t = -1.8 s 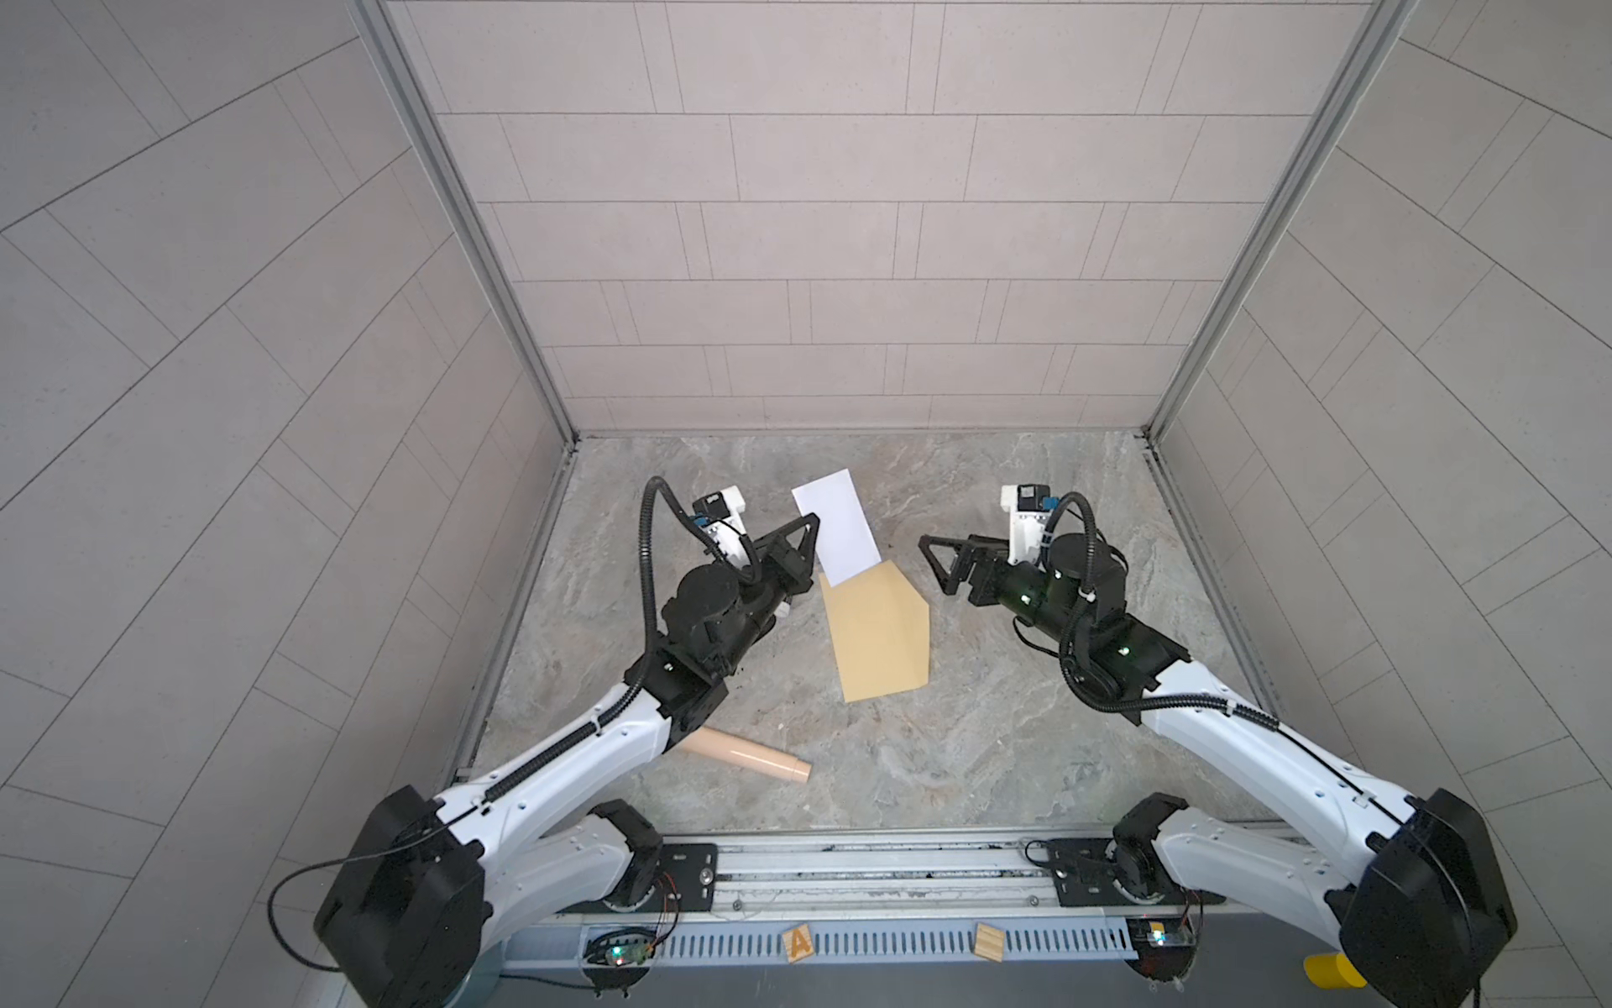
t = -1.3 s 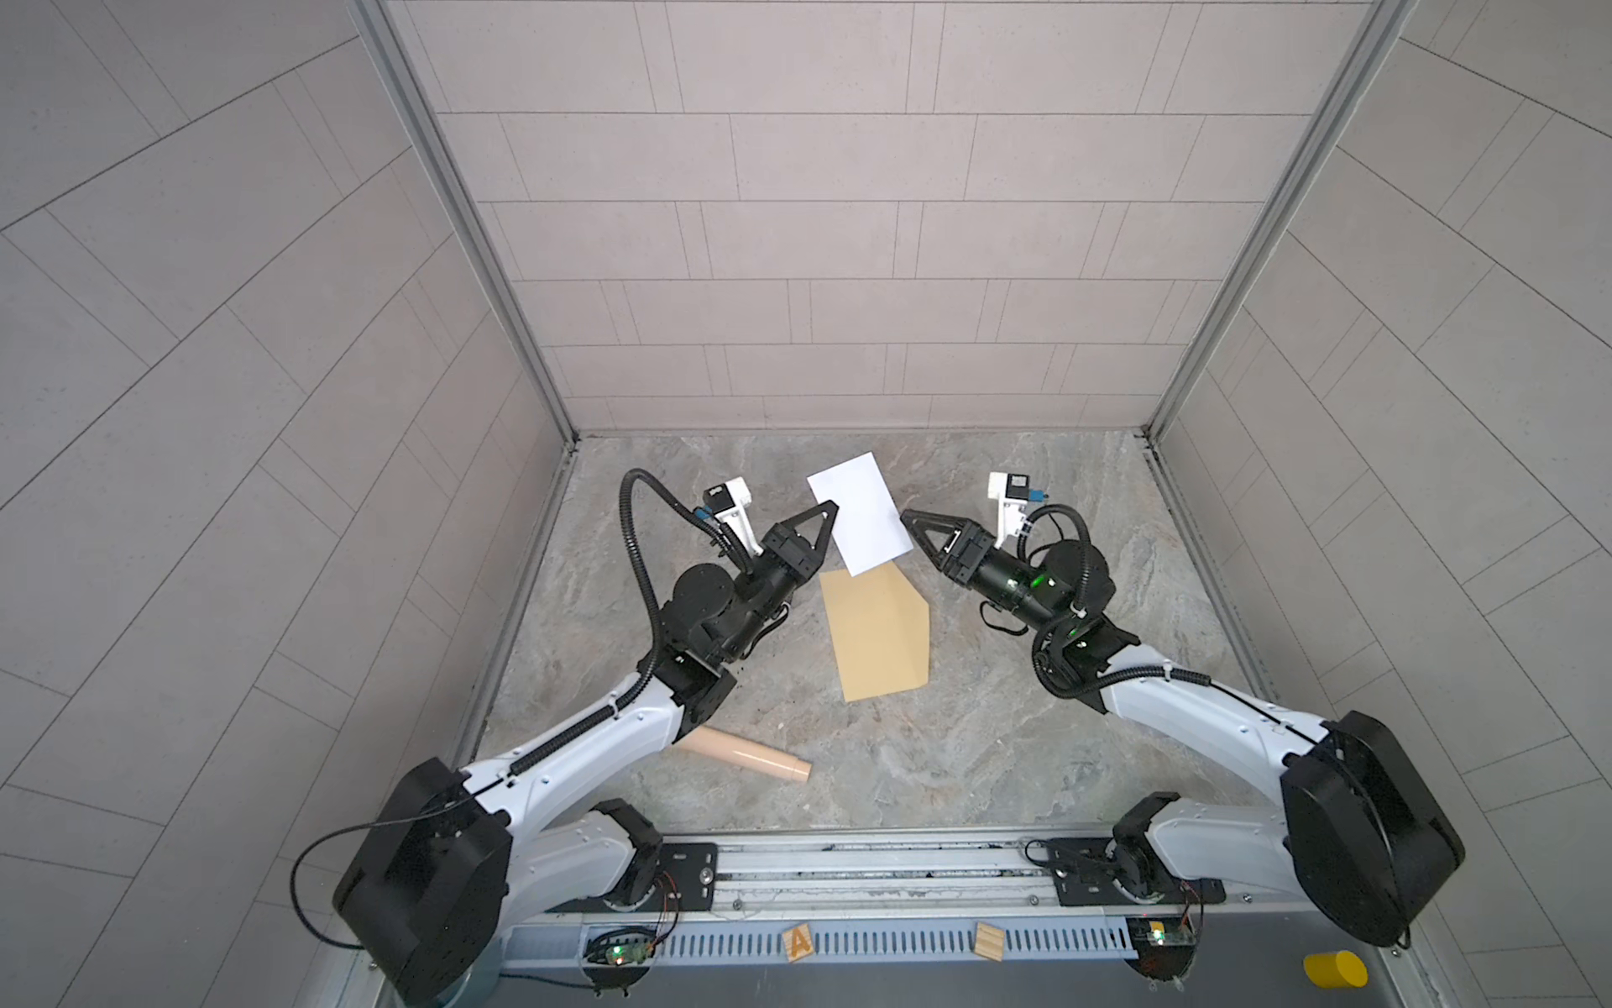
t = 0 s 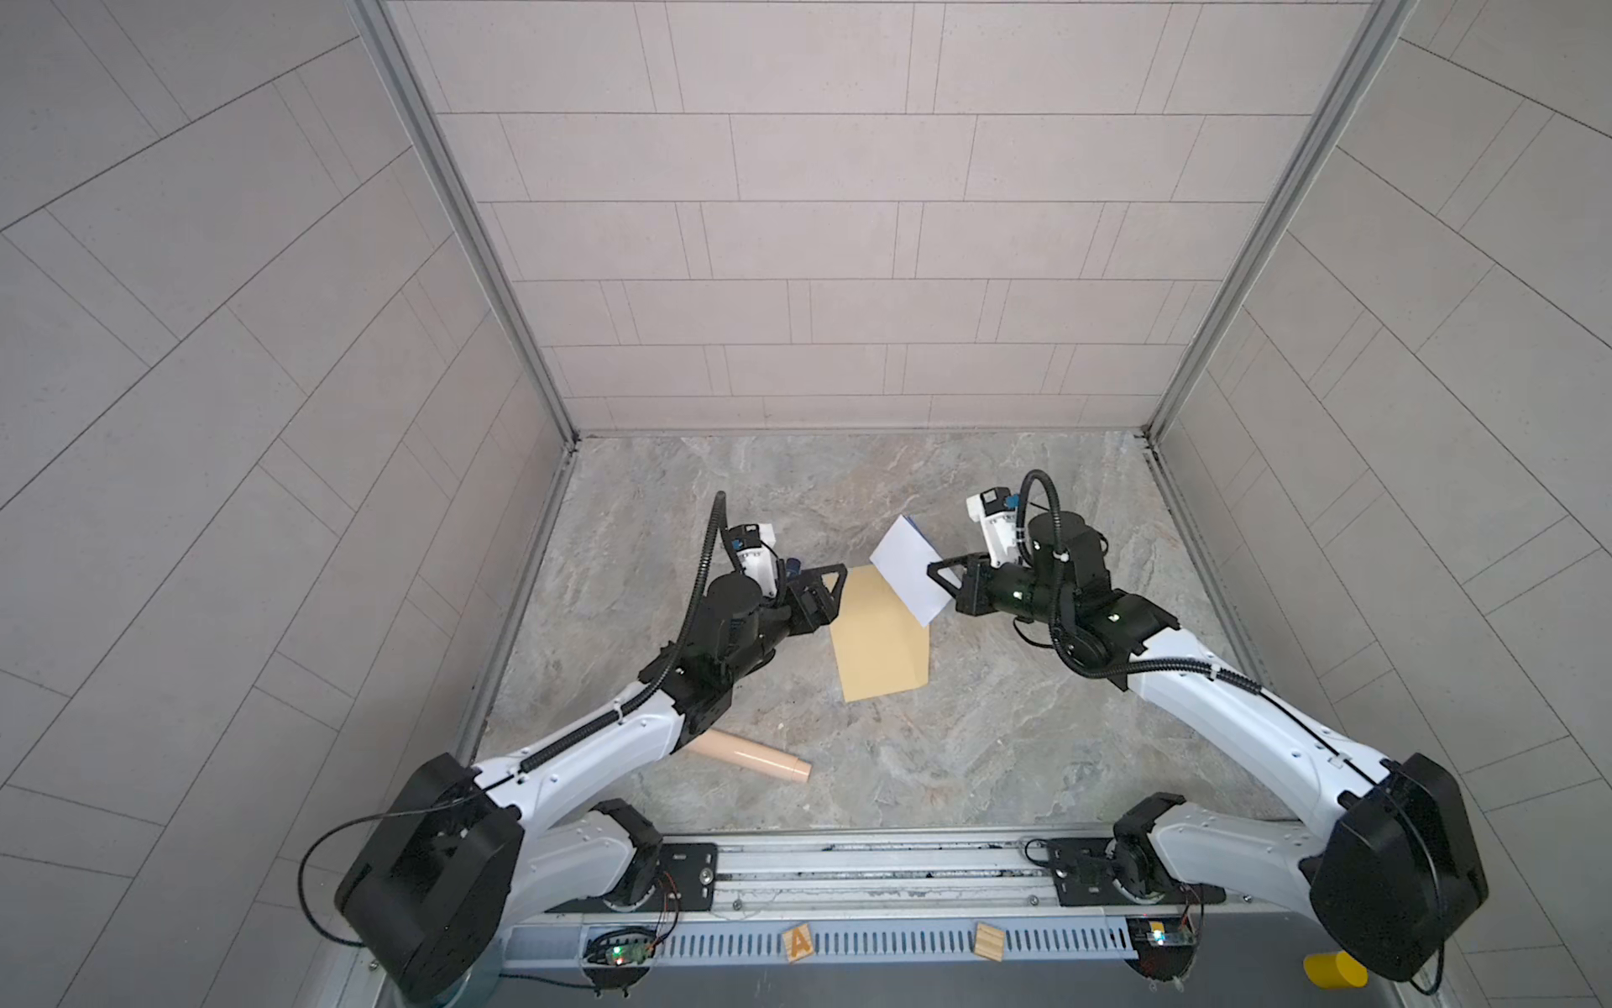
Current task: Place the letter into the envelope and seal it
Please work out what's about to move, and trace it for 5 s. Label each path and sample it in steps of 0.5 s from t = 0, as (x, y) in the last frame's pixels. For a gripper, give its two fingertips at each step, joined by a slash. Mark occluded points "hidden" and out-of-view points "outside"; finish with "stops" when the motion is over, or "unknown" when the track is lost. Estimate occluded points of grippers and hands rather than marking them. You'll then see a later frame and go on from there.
white letter: (912, 570) (930, 604) (926, 605) (921, 606) (919, 602) (912, 595) (907, 590) (904, 594) (900, 601) stops
left gripper: (844, 567)/(839, 595) (851, 599)/(845, 623) (852, 614)/(846, 635) (849, 618)/(844, 637) (848, 614)/(843, 634) (846, 619)/(842, 637) (844, 622)/(841, 640) (847, 620)/(844, 637) stops
right gripper: (927, 564)/(929, 572) (939, 594)/(942, 601) (935, 595)/(937, 602) (932, 596)/(934, 604) (930, 592)/(933, 600) (922, 587)/(924, 594) (914, 582)/(917, 590) (912, 587)/(914, 594) (907, 594)/(910, 601) (905, 604)/(907, 610) (901, 607)/(903, 614)

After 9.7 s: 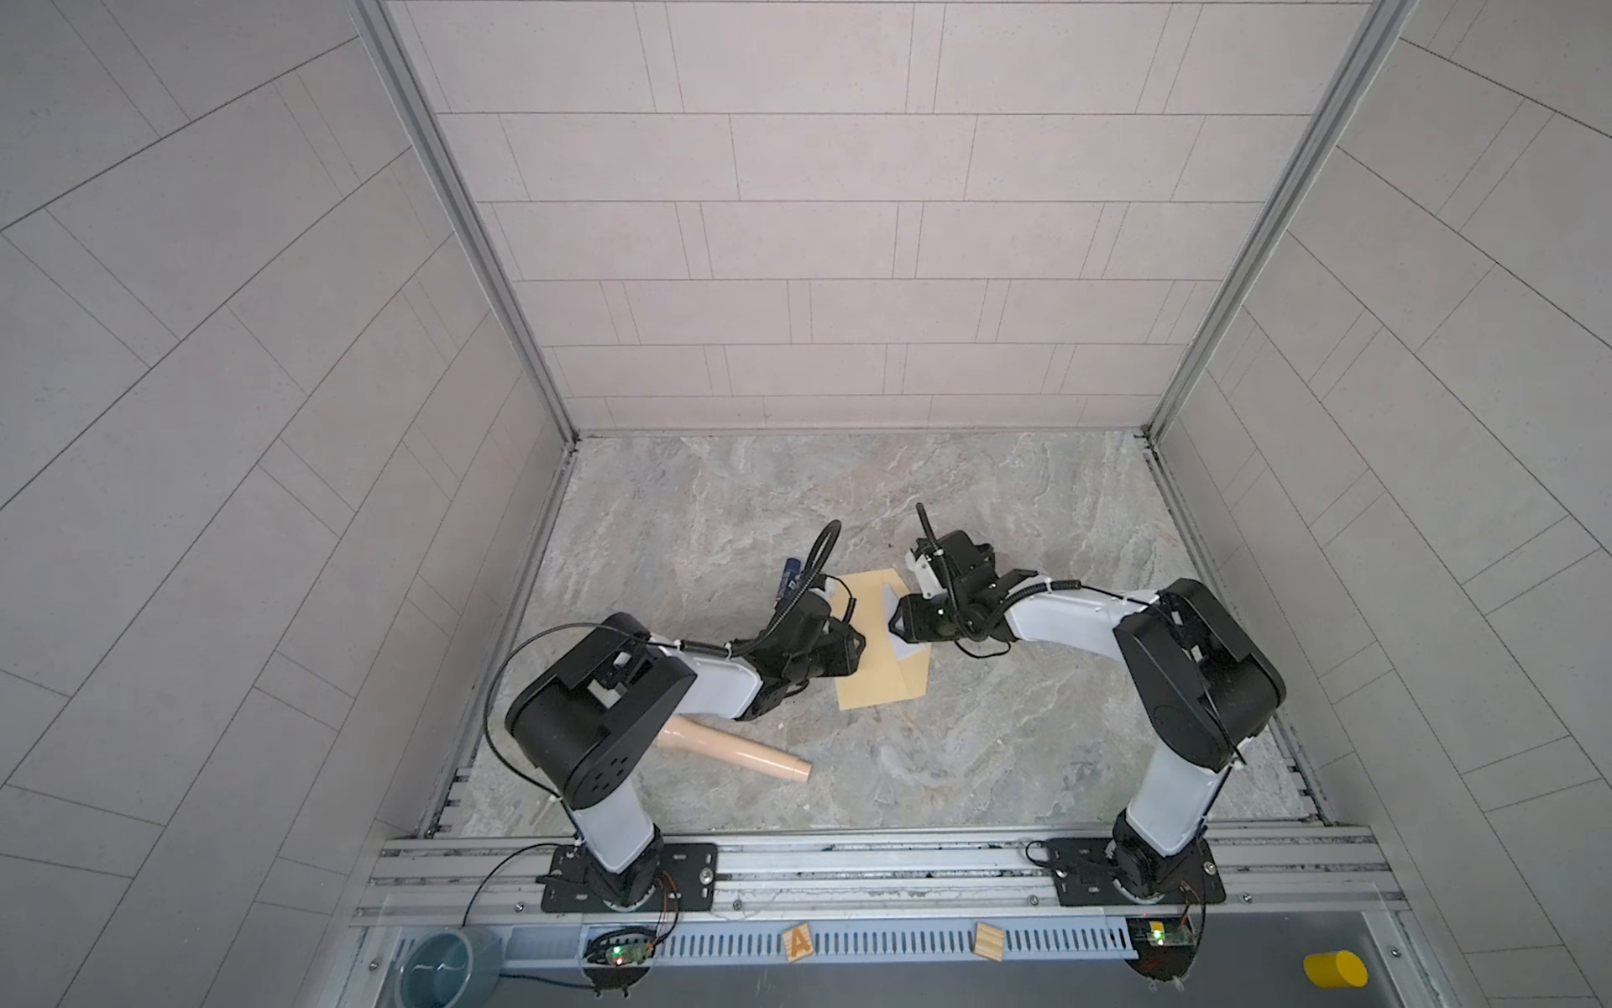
left gripper: (864, 640)/(856, 658) (866, 626)/(858, 647) (863, 631)/(856, 652) (861, 641)/(854, 661) (863, 643)/(855, 661) (865, 641)/(857, 660) (866, 639)/(858, 658) (866, 638)/(859, 658) (866, 638)/(859, 658) (864, 635)/(857, 655) (847, 607)/(843, 634)
right gripper: (889, 622)/(894, 630) (889, 622)/(894, 630) (889, 622)/(894, 630) (889, 622)/(894, 630) (889, 622)/(894, 630) (886, 623)/(891, 631) (881, 624)/(886, 632) (876, 625)/(881, 633) (874, 623)/(879, 633) (876, 609)/(886, 621) (904, 594)/(914, 609)

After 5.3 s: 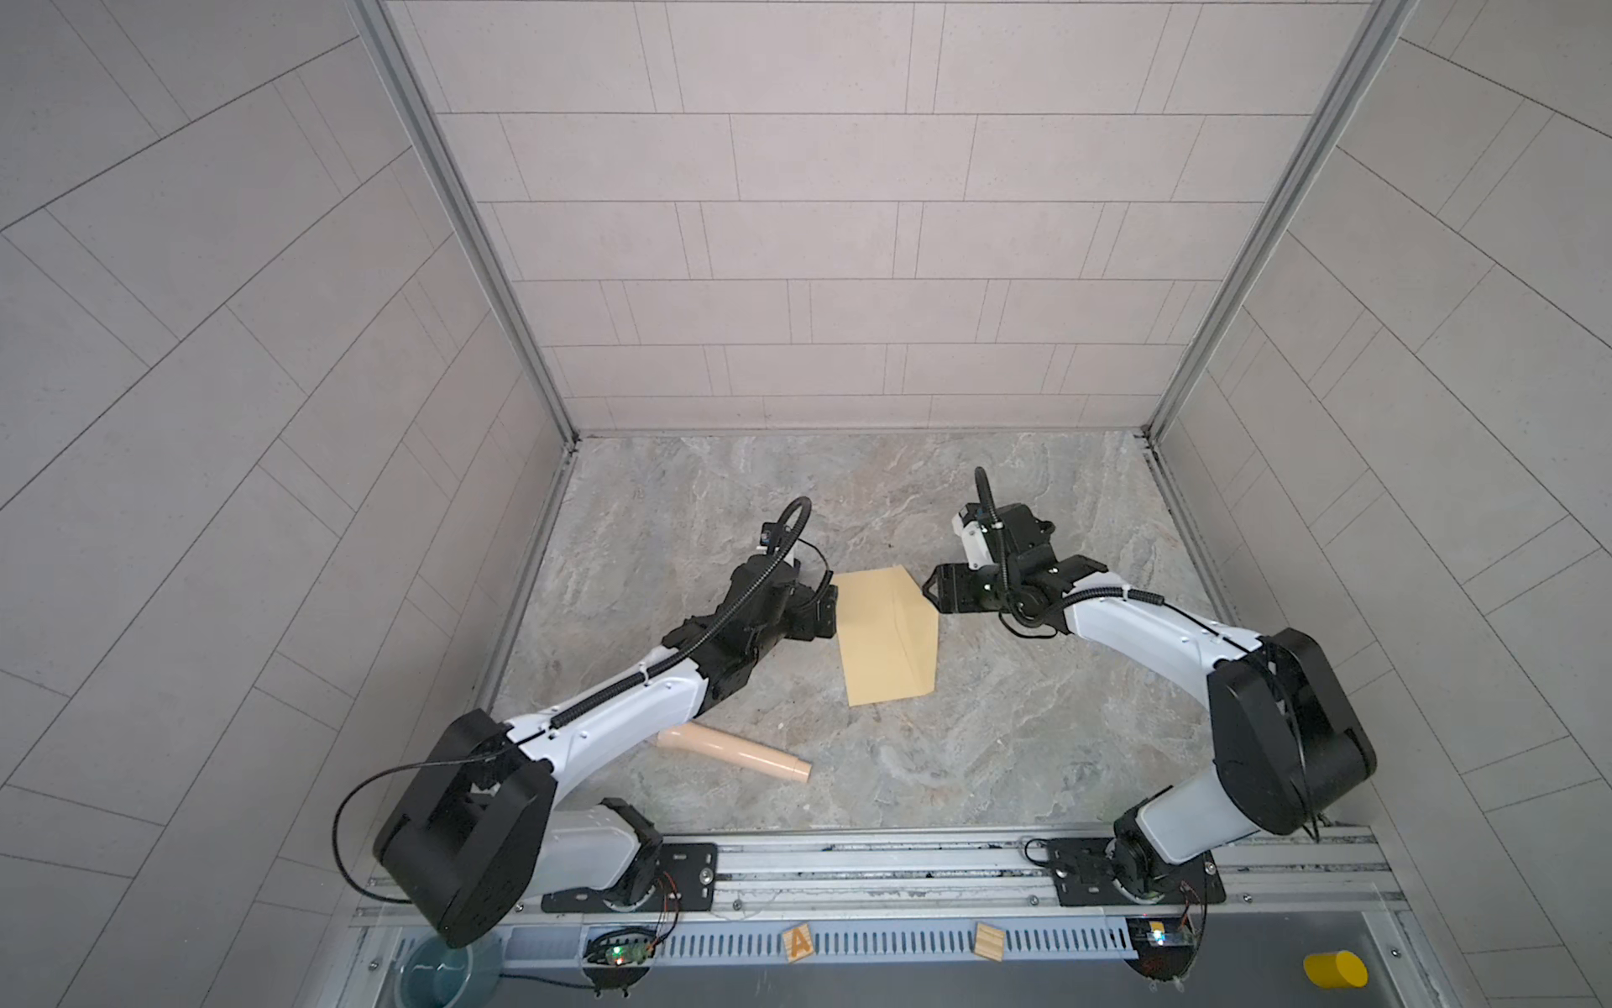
tan envelope: (887, 635) (887, 635) (884, 635) (884, 622) (875, 605) stops
blue glue stick: hidden hidden hidden hidden hidden hidden hidden hidden (841, 559) (850, 575) (859, 590)
dark blue glue cap: hidden hidden hidden hidden hidden hidden hidden hidden (849, 537) (863, 553) (875, 570)
left gripper: (836, 590)/(834, 620) (826, 582)/(826, 615) (816, 580)/(816, 615) (816, 575)/(816, 610) (819, 581)/(814, 616) (815, 584)/(810, 616) (811, 587)/(806, 615) (823, 576)/(827, 597) (834, 564)/(847, 578) (845, 575)/(861, 588) (853, 587)/(870, 602)
right gripper: (922, 585)/(932, 602) (912, 600)/(919, 610) (914, 602)/(922, 610) (917, 587)/(922, 595) (910, 574)/(915, 582) (905, 571)/(911, 580) (899, 570)/(907, 580) (898, 556)/(924, 578) (897, 542)/(941, 577) (883, 547)/(928, 582) (868, 557)/(908, 587)

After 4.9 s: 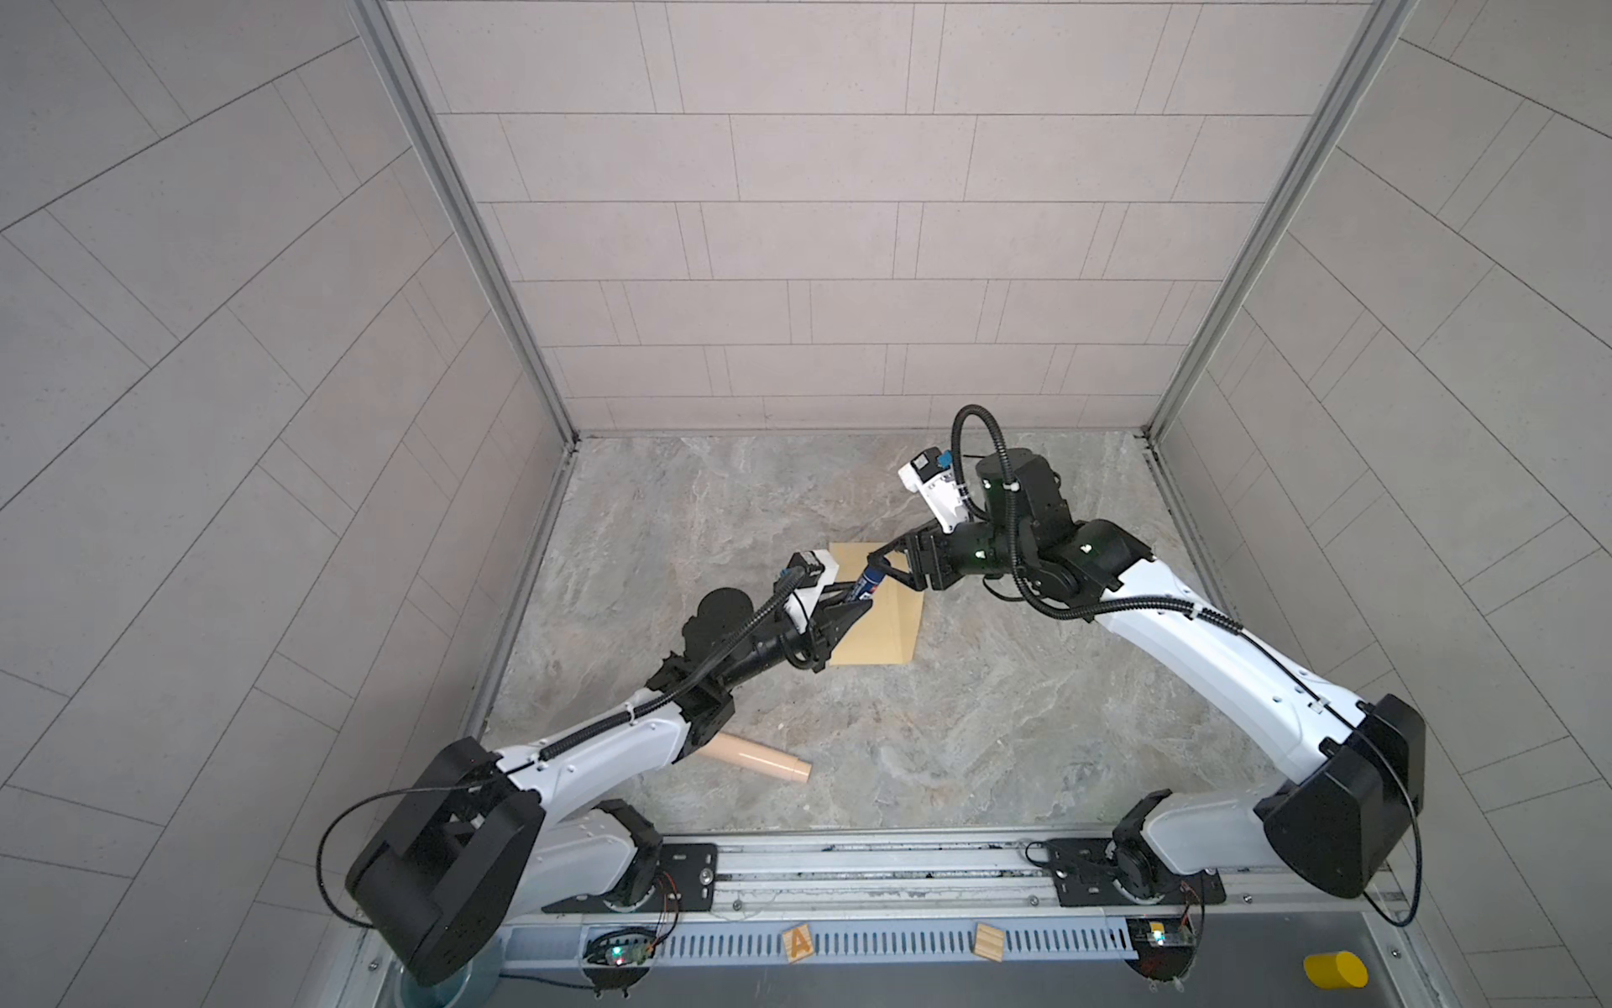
dark blue glue cap: (876, 570) (872, 571) (870, 572) (866, 575) (862, 579) (871, 579) (880, 577) (887, 580) (891, 580) (898, 571) (929, 534)
right gripper: (869, 554)/(912, 587) (863, 564)/(886, 583) (860, 567)/(874, 580) (856, 570)/(871, 583) (852, 576)/(865, 589) (861, 575)/(873, 587) (870, 575)/(883, 587) (876, 575)/(889, 587) (881, 575)/(894, 589) (890, 565)/(902, 580) (919, 529)/(927, 541)

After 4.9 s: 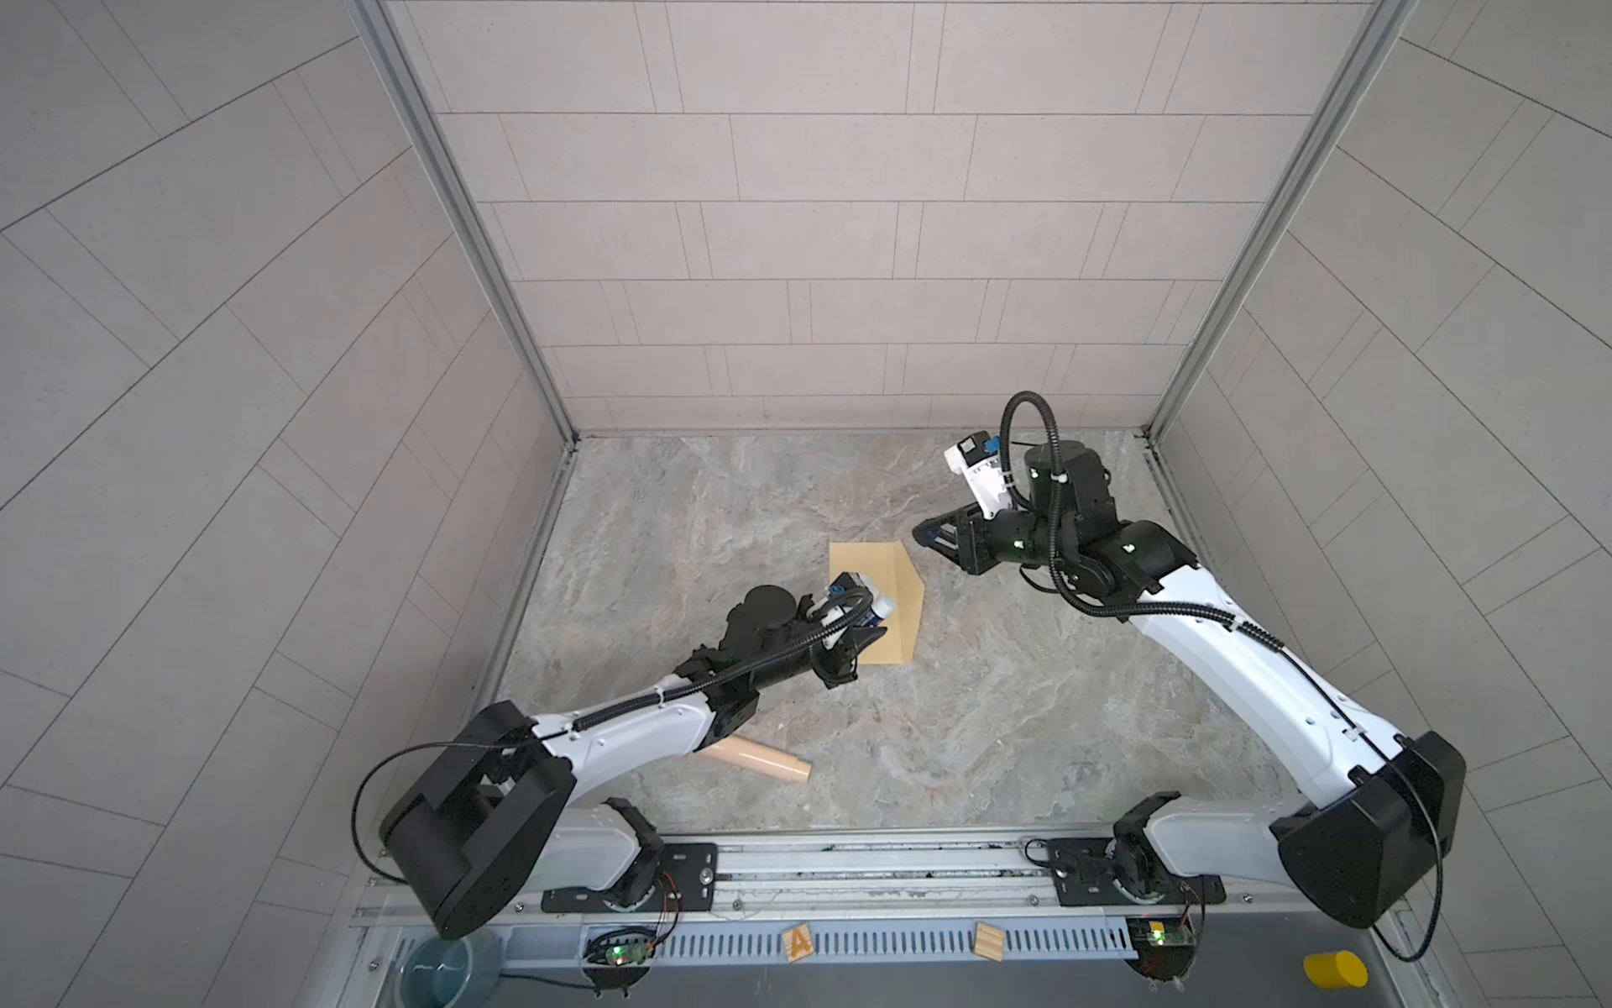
blue glue stick: (866, 617) (859, 612) (855, 607) (854, 607) (854, 605) (854, 602) (849, 590) stops
dark blue glue cap: (924, 534) (950, 532) hidden hidden hidden (960, 517) (960, 517) (960, 517) hidden (960, 517) (960, 517)
left gripper: (866, 605)/(884, 630) (859, 600)/(879, 622) (853, 595)/(875, 617) (851, 594)/(874, 617) (851, 592)/(874, 615) (849, 592)/(871, 612) (846, 582)/(871, 597) (849, 572)/(876, 585) (849, 572)/(876, 585) (849, 572)/(878, 589) (849, 577)/(897, 607)
right gripper: (914, 529)/(922, 542) (939, 527)/(947, 539) (950, 516)/(957, 533) (946, 511)/(955, 528) (944, 509)/(955, 527) (942, 504)/(950, 532) (955, 466)/(975, 499) (876, 542)/(932, 590) (859, 544)/(879, 592) (842, 562)/(859, 582) (851, 567)/(861, 582)

